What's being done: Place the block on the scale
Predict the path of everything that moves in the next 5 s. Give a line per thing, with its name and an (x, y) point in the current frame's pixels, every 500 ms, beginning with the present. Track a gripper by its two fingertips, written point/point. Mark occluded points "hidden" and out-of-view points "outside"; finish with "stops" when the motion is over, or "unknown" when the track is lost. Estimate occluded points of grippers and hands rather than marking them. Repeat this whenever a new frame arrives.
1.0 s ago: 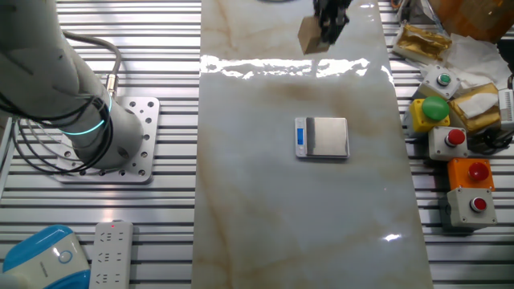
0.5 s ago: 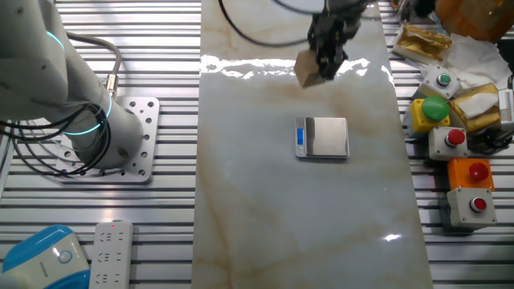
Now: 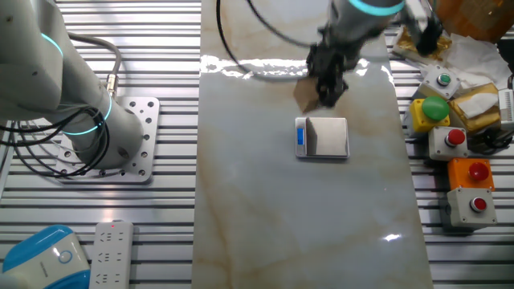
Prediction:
brown wooden block: (309, 94) (314, 107) (318, 120) (325, 131) stops
gripper: (310, 92)/(319, 114) (318, 101)/(327, 123) (325, 110)/(333, 132) (328, 116)/(336, 138) (329, 117)/(338, 138) (330, 118)/(339, 139) (330, 118)/(339, 139) (329, 118)/(339, 140) (329, 116)/(340, 141) (328, 106)/(345, 144) (329, 98)/(345, 137)

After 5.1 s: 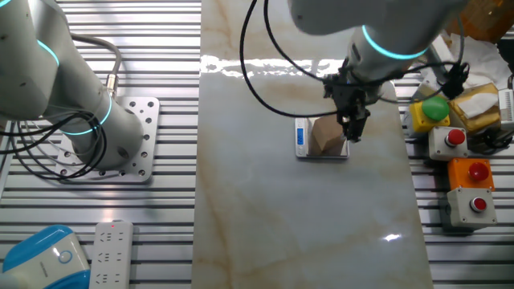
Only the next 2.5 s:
gripper: (329, 95)/(345, 134) (334, 76)/(346, 109) (337, 62)/(346, 92) (335, 62)/(345, 91) (336, 62)/(345, 91) (338, 71)/(342, 84)

